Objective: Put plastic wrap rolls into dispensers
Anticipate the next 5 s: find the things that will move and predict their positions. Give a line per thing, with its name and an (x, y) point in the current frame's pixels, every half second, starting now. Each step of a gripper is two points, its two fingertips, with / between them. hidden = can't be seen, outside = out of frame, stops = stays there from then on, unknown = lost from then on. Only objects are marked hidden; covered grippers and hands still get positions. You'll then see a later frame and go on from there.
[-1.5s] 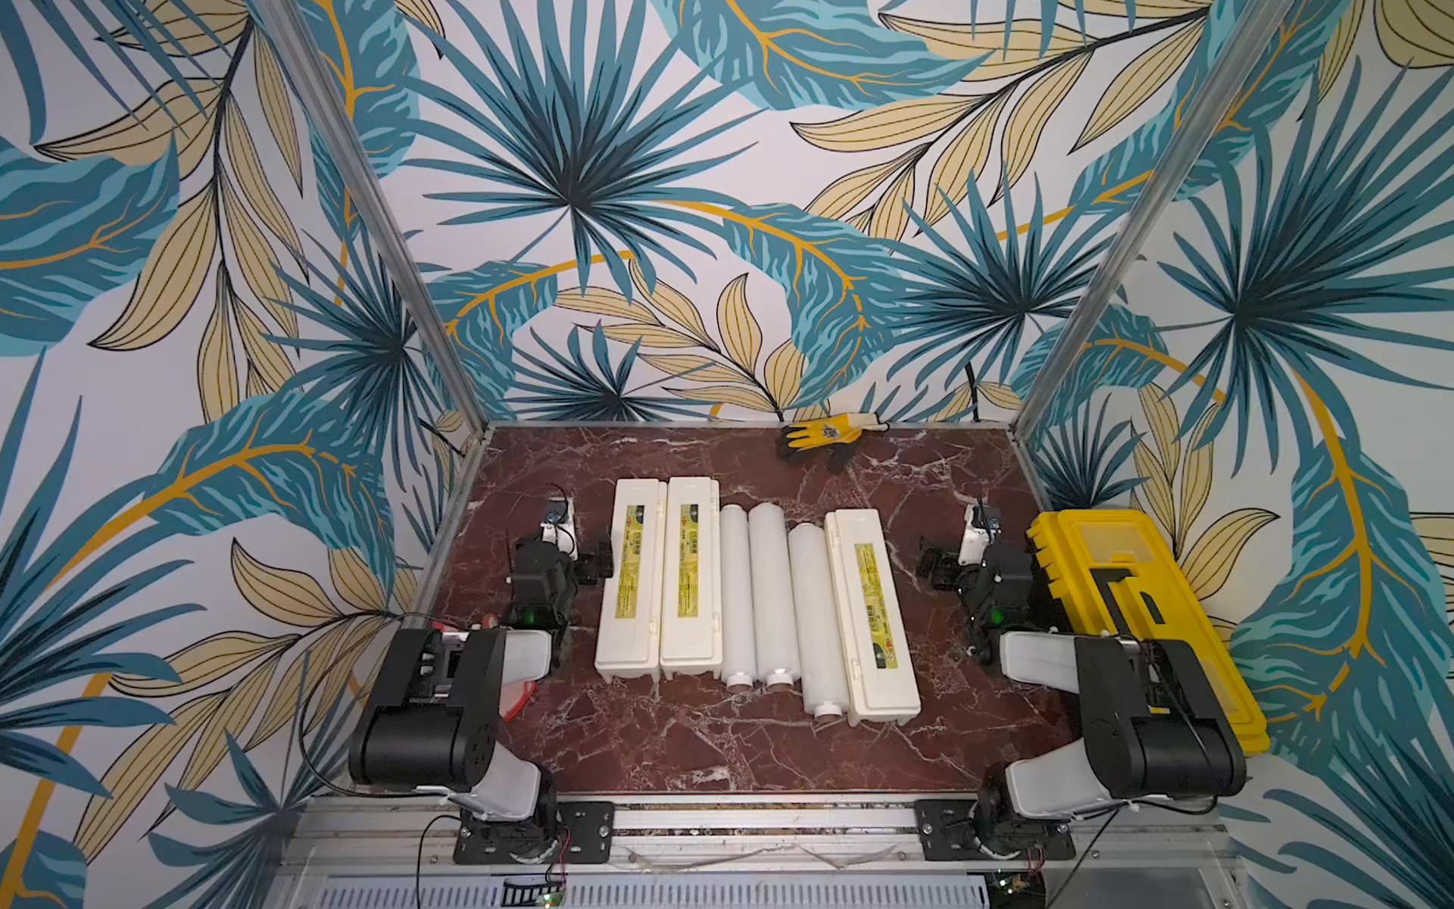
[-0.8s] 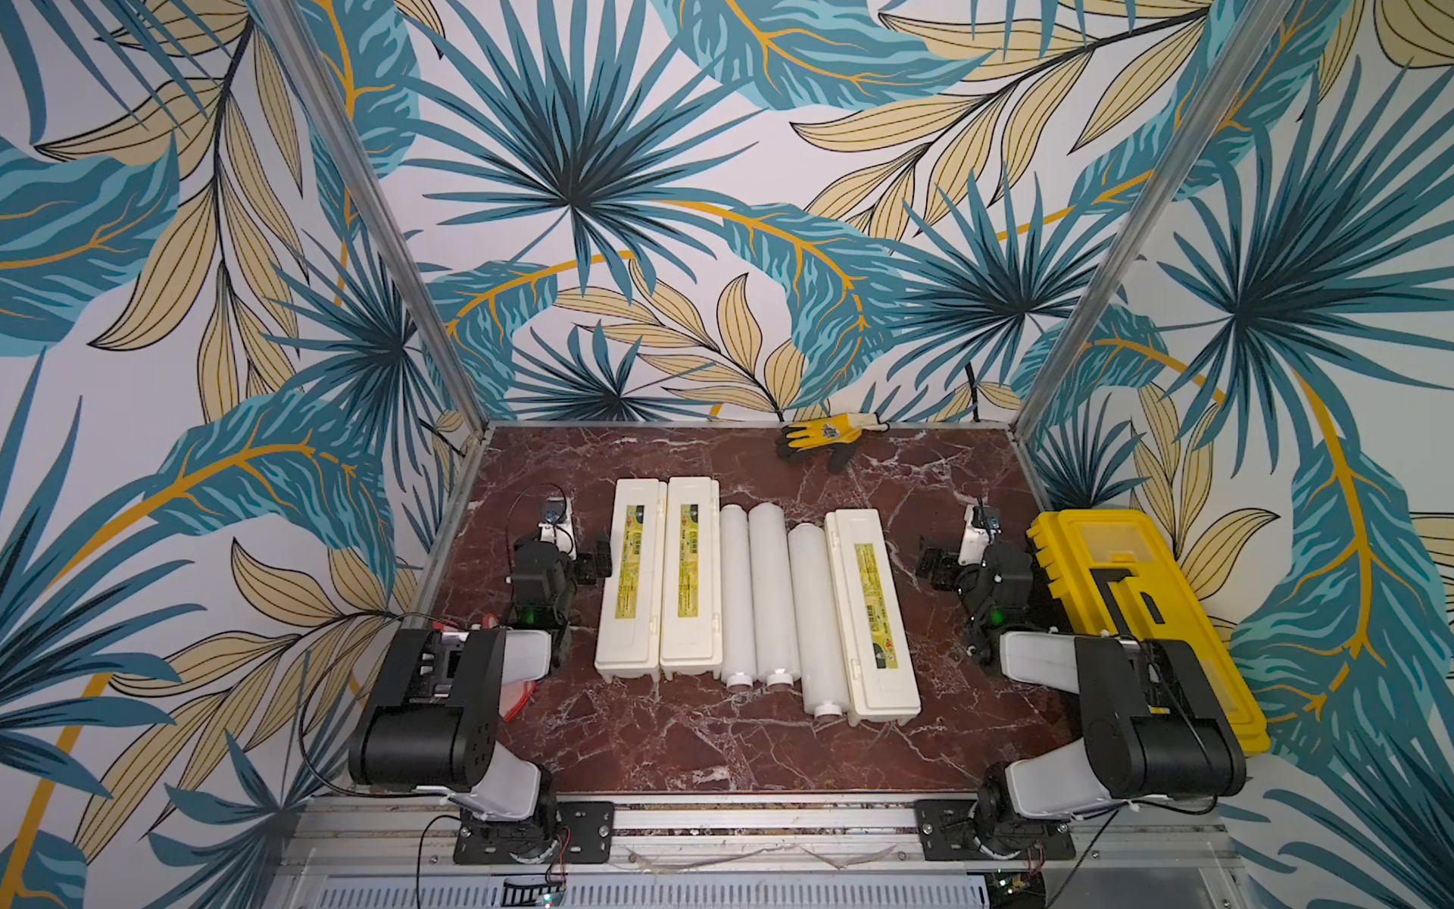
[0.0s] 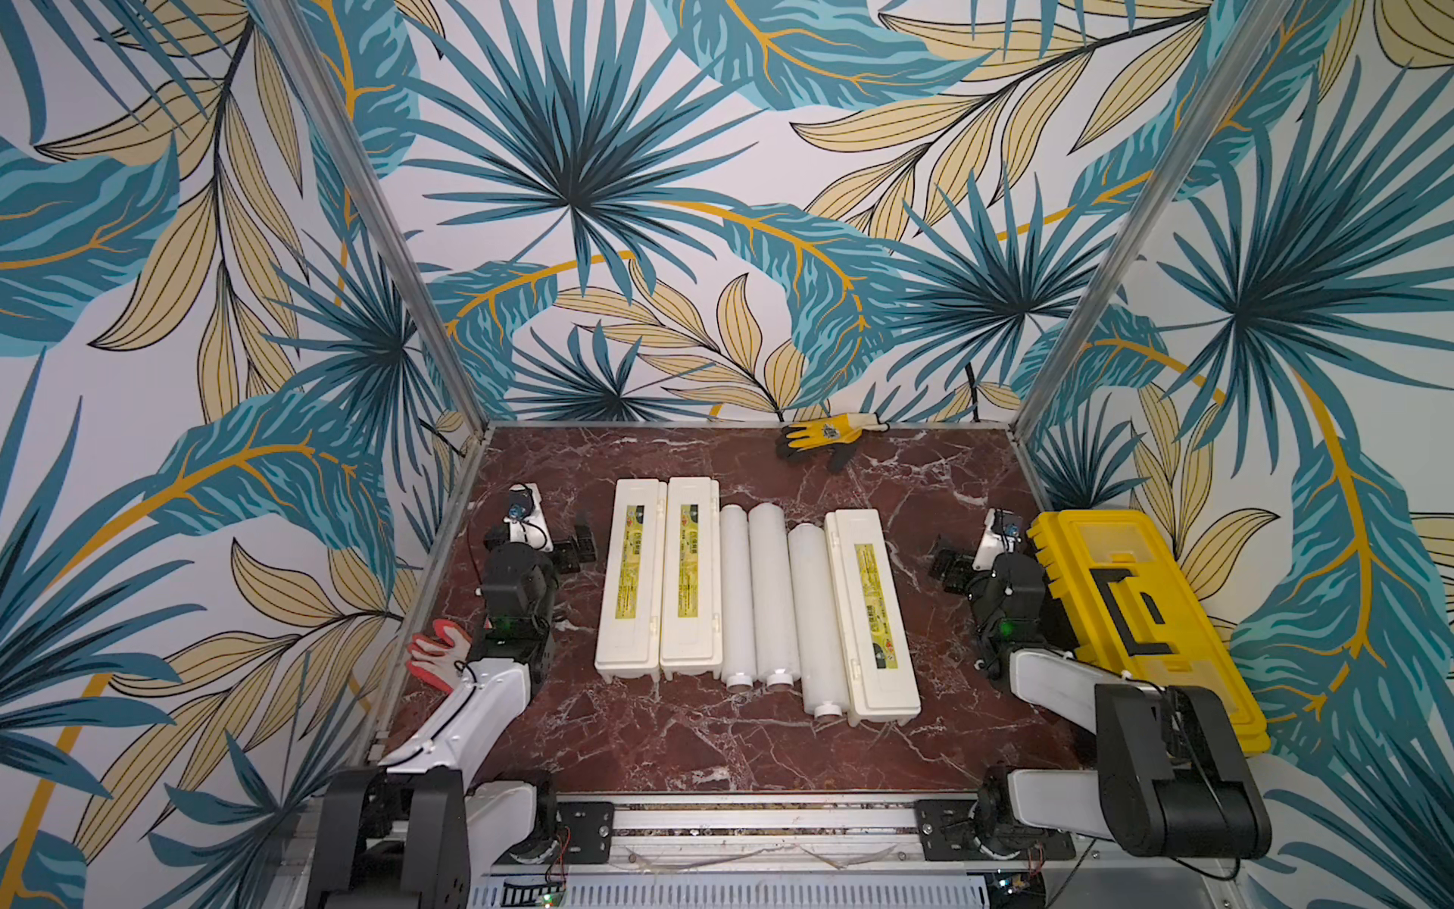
cream dispenser lid with yellow label: (872, 614) (872, 614) (872, 614) (872, 614) (872, 614) (877, 609) (890, 596) (902, 584) (891, 569) (881, 568) (876, 564)
cream dispenser base tray: (870, 618) (870, 618) (870, 618) (870, 618) (870, 618) (871, 613) (875, 601) (879, 589) (861, 574) (849, 570) (846, 565)
robot's left gripper: (518, 513)/(580, 507) (554, 516)/(607, 500) (628, 499)/(675, 488) (636, 502)/(684, 492) (639, 508)/(686, 497) (647, 518)/(692, 506) (652, 509)/(697, 496) (718, 481)/(758, 477) (810, 485)/(832, 493) (832, 483)/(842, 495) (856, 484)/(866, 495)
robot's right gripper: (942, 536)/(999, 547) (945, 508)/(1002, 527) (878, 539)/(935, 550) (850, 547)/(906, 553) (832, 556)/(888, 561) (835, 558)/(887, 560) (835, 556)/(885, 555) (864, 530)/(909, 531) (858, 515)/(884, 509) (859, 509)/(870, 504) (861, 509)/(866, 505)

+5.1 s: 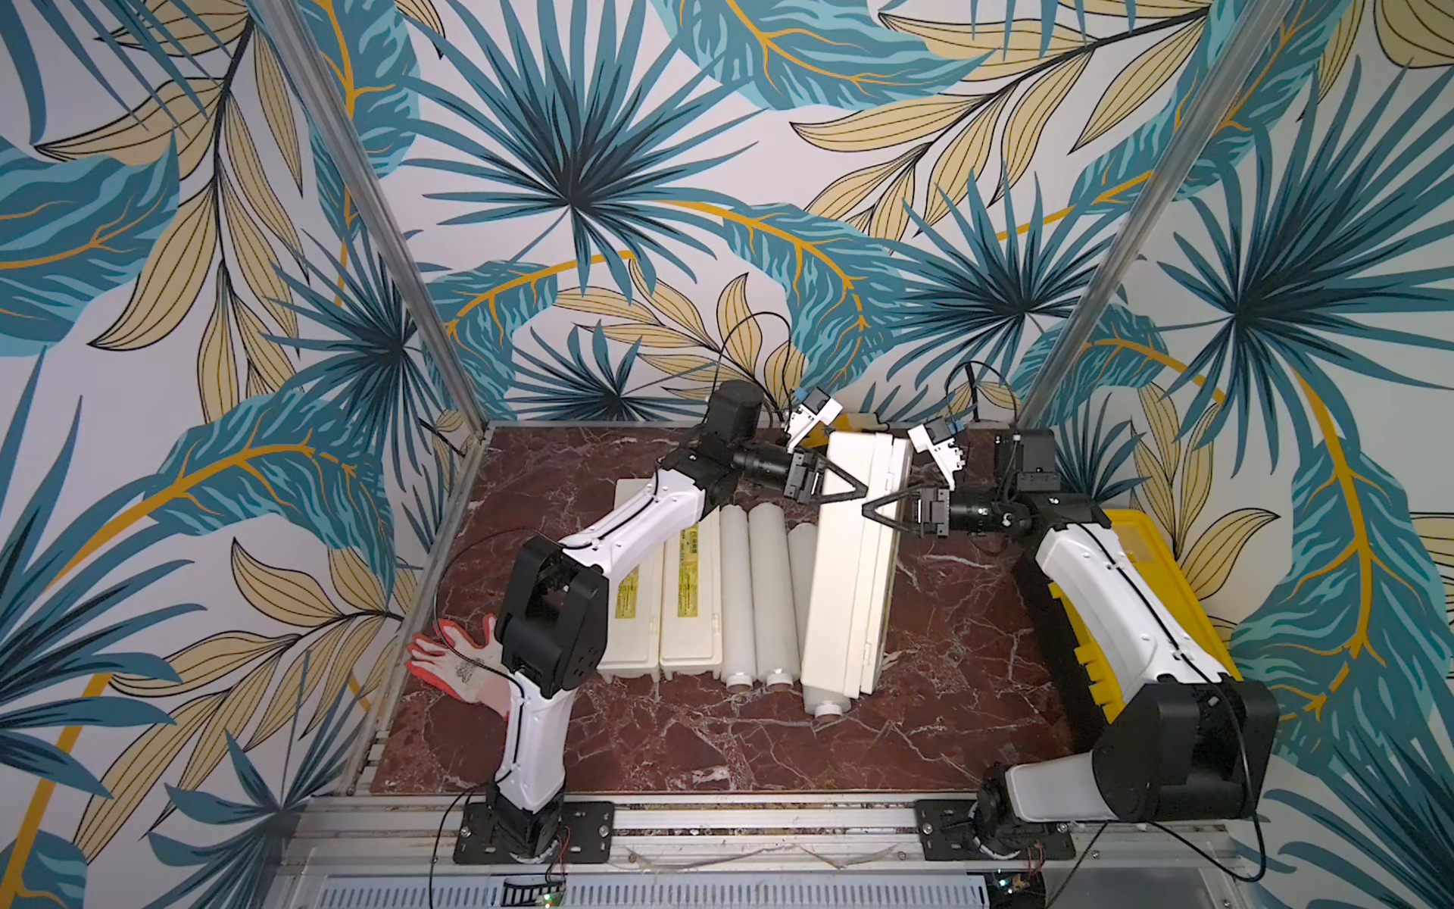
cream dispenser lid with yellow label: (875, 564) (876, 566) (877, 568) (884, 598) (879, 607) (916, 602) (852, 611) stops
cream dispenser base tray: (845, 564) (846, 566) (847, 568) (843, 591) (829, 600) (852, 600) (818, 604) stops
white plastic wrap roll: (816, 618) (816, 618) (816, 618) (816, 618) (813, 623) hidden (850, 618) stops
robot's left gripper: (858, 485)/(868, 493) (863, 484)/(880, 489) (850, 487)/(885, 490) (838, 522)/(877, 520) (836, 533)/(867, 533) (849, 526)/(878, 527) (829, 535)/(858, 535) stops
robot's right gripper: (862, 508)/(867, 502) (865, 504)/(870, 501) (860, 507)/(872, 515) (857, 533)/(878, 555) (854, 542)/(878, 567) (888, 535)/(920, 557) (903, 532)/(929, 548) (869, 534)/(890, 559) (840, 520)/(855, 544) (824, 519)/(843, 542) (835, 524)/(859, 545)

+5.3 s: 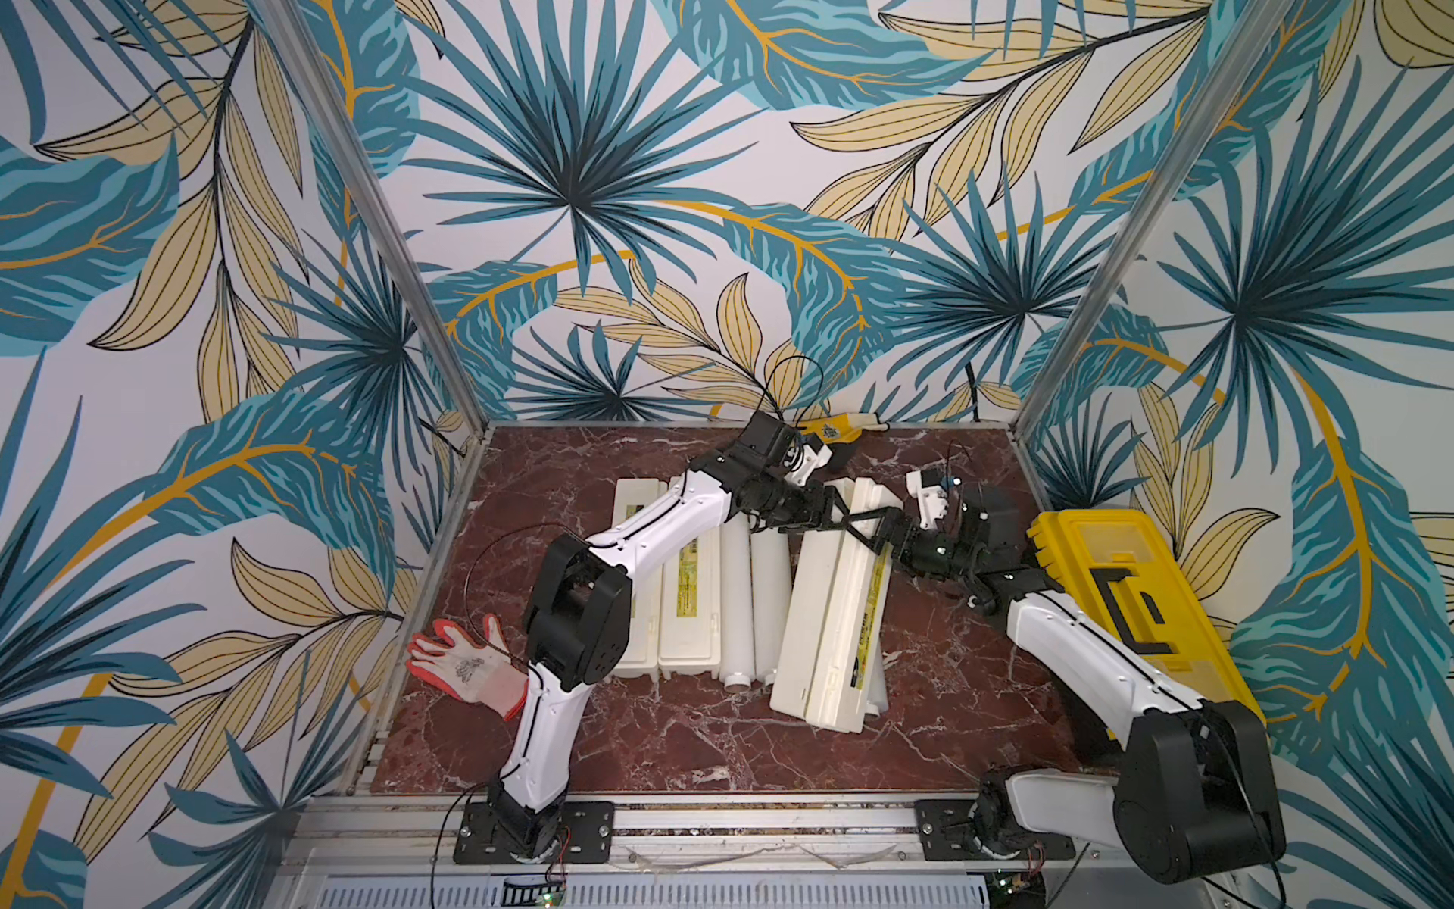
cream dispenser lid with yellow label: (859, 604) (876, 594) (911, 590) (962, 609) (953, 628) (935, 625) (966, 615) (979, 611) stops
cream dispenser base tray: (822, 602) (811, 589) (803, 579) (802, 566) (804, 561) (815, 557) (859, 574) (882, 572) stops
white plastic wrap roll: (861, 618) (868, 619) (876, 620) (887, 620) (890, 620) (823, 623) stops
robot's left gripper: (823, 524)/(851, 520) (785, 504)/(812, 495) (794, 506)/(821, 499) (794, 492)/(822, 485) (795, 485)/(823, 478) (801, 484)/(829, 474) (847, 505)/(872, 493) (860, 507)/(883, 493) stops
robot's right gripper: (845, 520)/(867, 538) (860, 520)/(881, 528) (898, 484)/(937, 499) (921, 538)/(972, 548) (908, 573)/(956, 577) (886, 564)/(933, 569) (935, 550)/(983, 552) (941, 537)/(995, 542) (906, 535)/(937, 543) (893, 542)/(903, 545) (900, 549)/(901, 549)

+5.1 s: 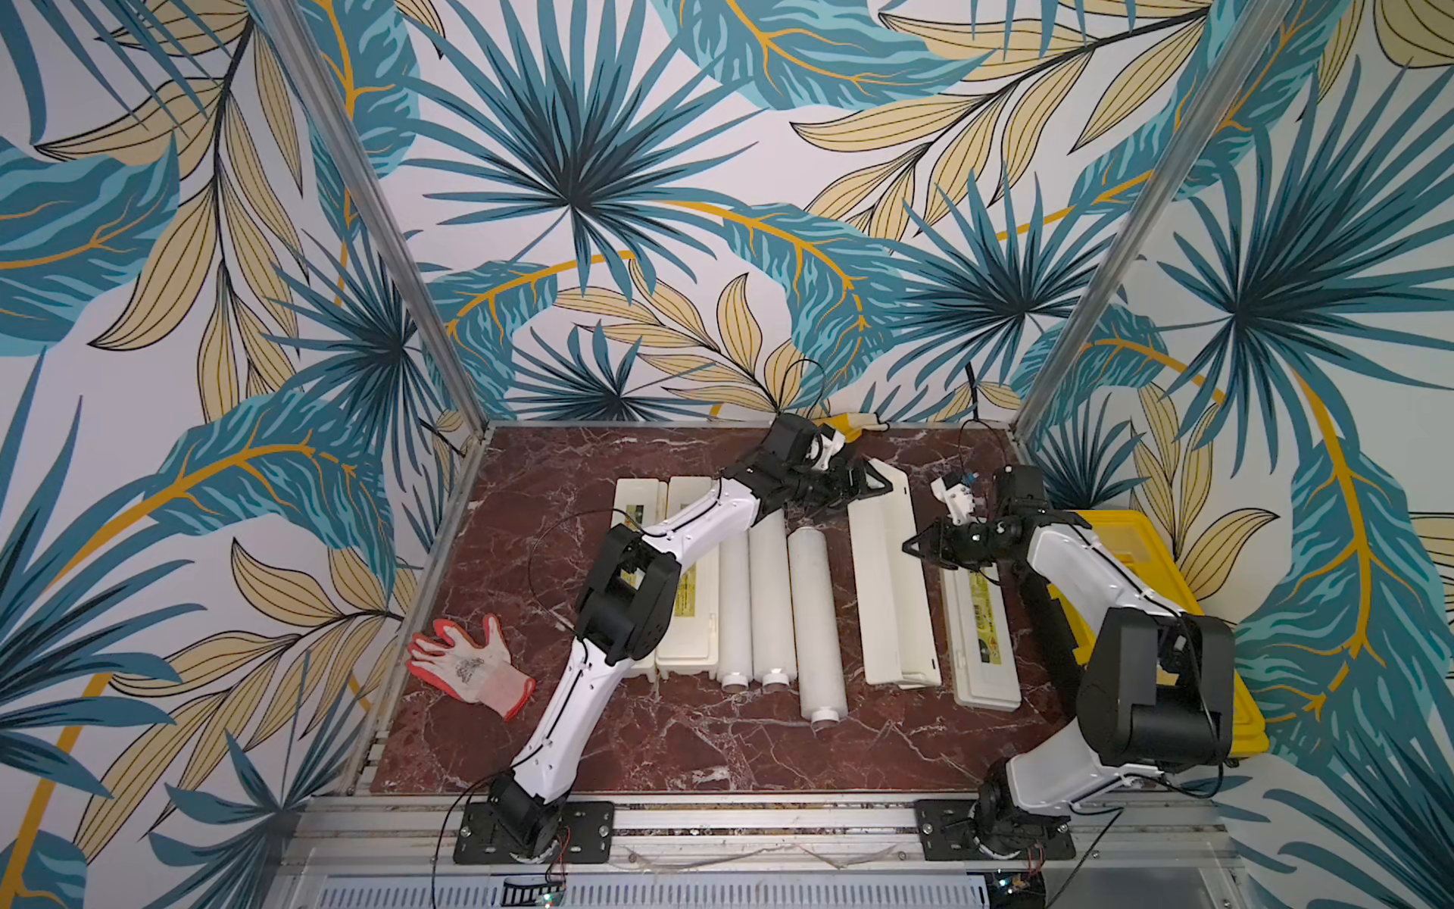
white plastic wrap roll: (816, 623) (816, 623) (816, 623) (816, 623) (817, 623) (824, 624) (832, 627) (888, 583) (917, 564) (905, 582) (889, 591)
robot's left gripper: (856, 506)/(891, 485) (814, 478)/(861, 469) (735, 491)/(787, 488) (705, 491)/(756, 483) (693, 499)/(743, 490) stops
robot's right gripper: (904, 547)/(905, 548) (917, 557)/(918, 557) (904, 557)/(933, 562) (857, 523)/(908, 525) (799, 580)/(848, 578) (804, 600)/(849, 599) (808, 599)/(846, 598) (885, 507)/(928, 510) (895, 525)/(935, 526) (881, 555)/(920, 558) (853, 551)/(890, 553)

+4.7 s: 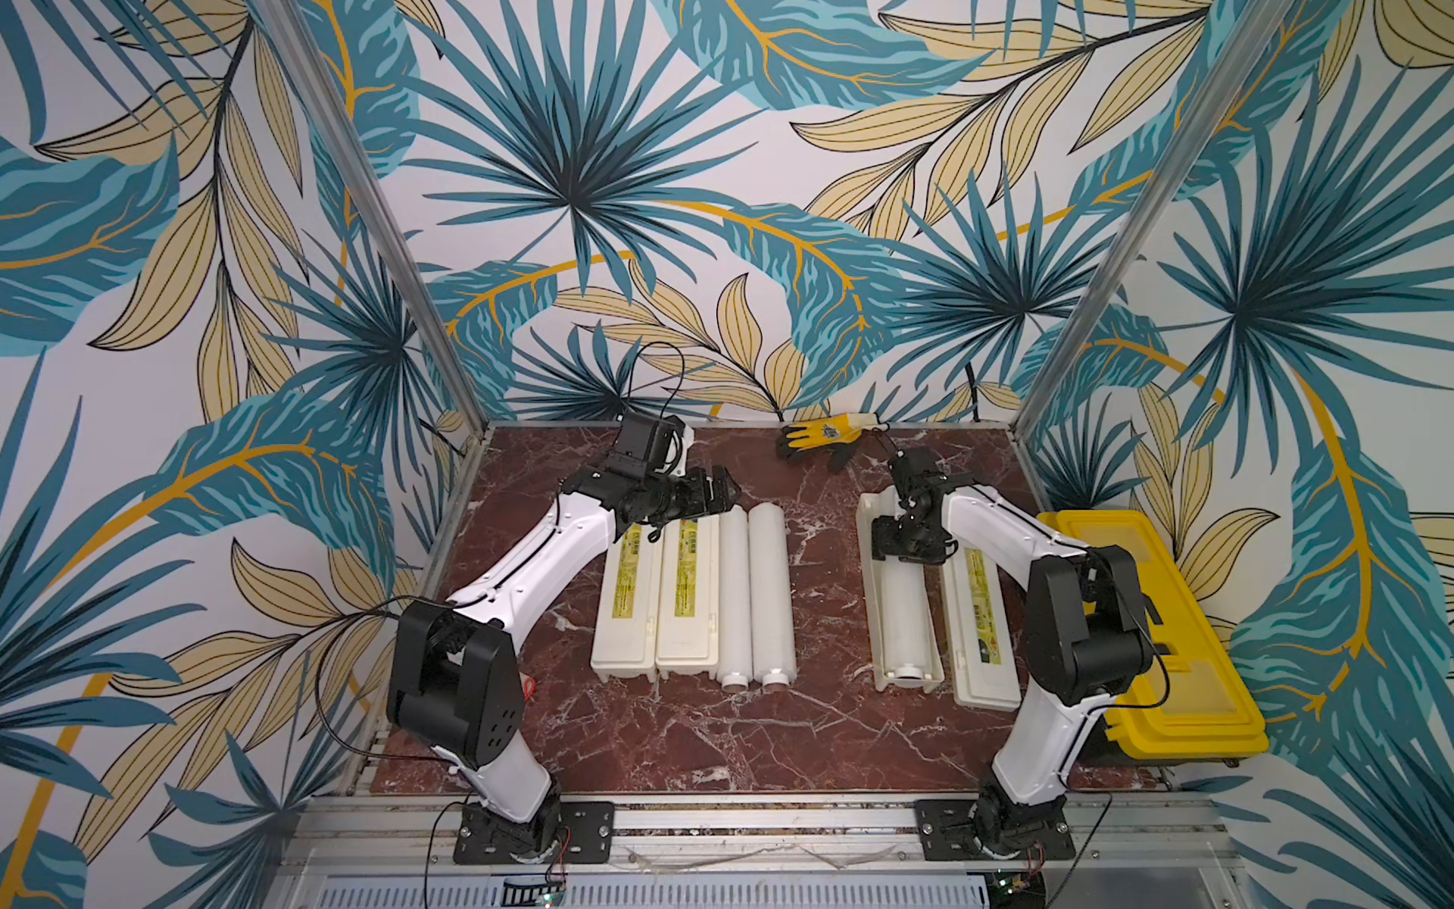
cream dispenser base tray: (900, 591) (883, 593) (866, 596) (852, 598) stops
white plastic wrap roll: (900, 589) (883, 592) (866, 595) (852, 598) stops
robot's right gripper: (876, 554)/(913, 558) (849, 548)/(886, 551) (835, 558)/(875, 558) (825, 568)/(877, 568) (876, 530)/(933, 534) (939, 554)/(997, 564) (936, 565)/(991, 578) (910, 568)/(966, 578) (938, 569)/(993, 582) (924, 570)/(976, 585) (921, 575)/(974, 587)

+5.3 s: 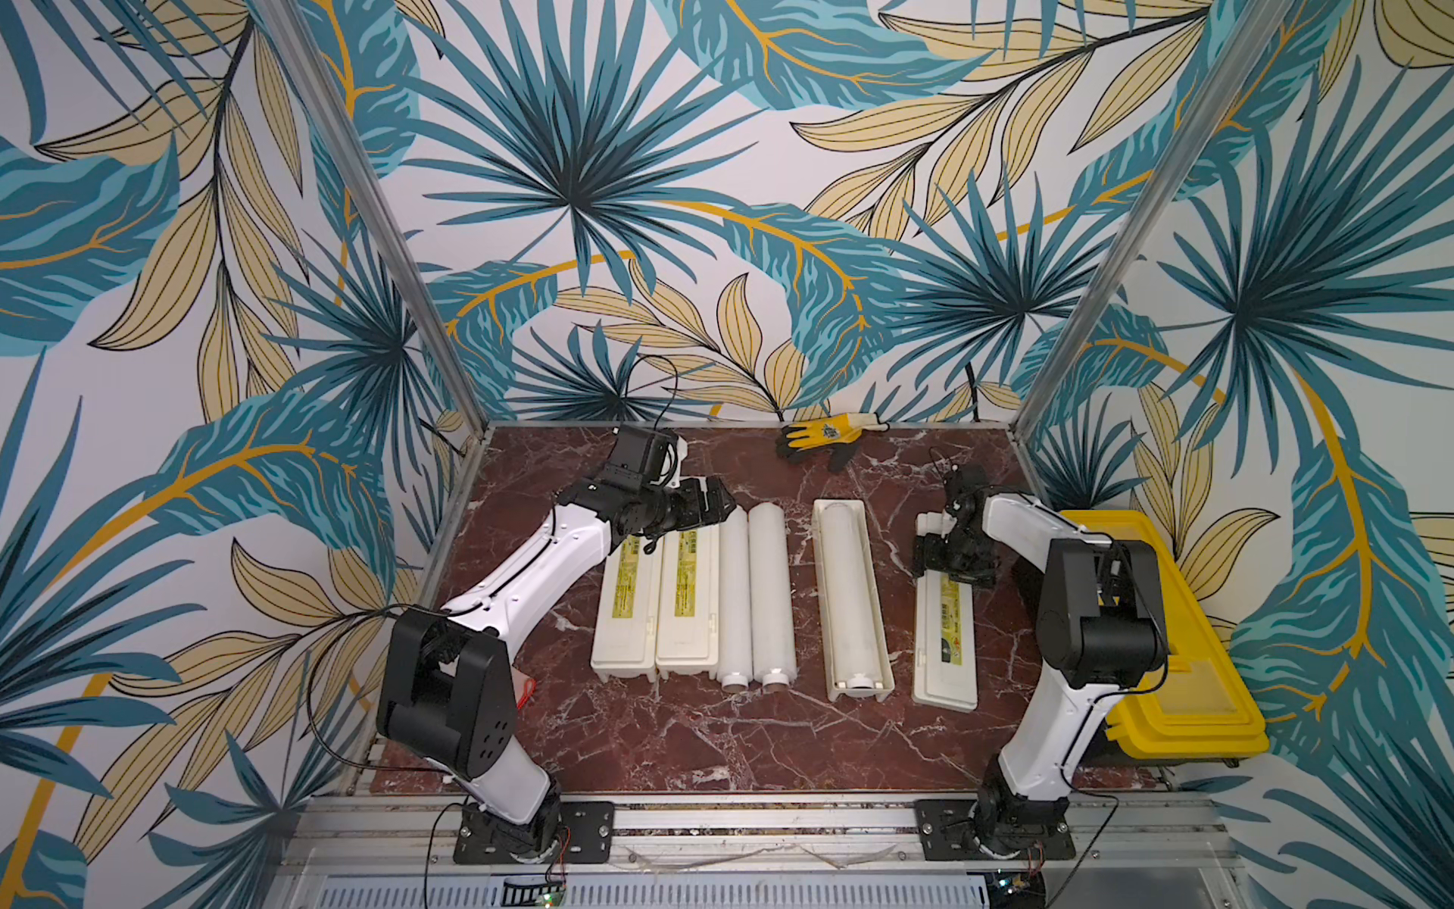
cream dispenser lid with yellow label: (945, 609) (937, 586) (904, 578) (869, 578) (858, 581) stops
robot's left gripper: (685, 516)/(734, 503) (688, 517)/(736, 504) (692, 520)/(740, 507) (693, 521)/(741, 508) (692, 525)/(740, 512) (690, 533)/(738, 519) (694, 535)/(742, 522) (712, 544)/(761, 533) (754, 563)/(800, 550) (795, 582)/(839, 569) (812, 607)/(857, 596)
robot's right gripper: (917, 575)/(965, 584) (925, 533)/(975, 545) (861, 539)/(909, 545) (834, 535)/(882, 540) (824, 547)/(871, 549) (817, 553)/(871, 556) (819, 553)/(874, 555) (825, 557)/(881, 559) (839, 563)/(894, 563) (850, 612)/(893, 625) (851, 653)/(886, 676)

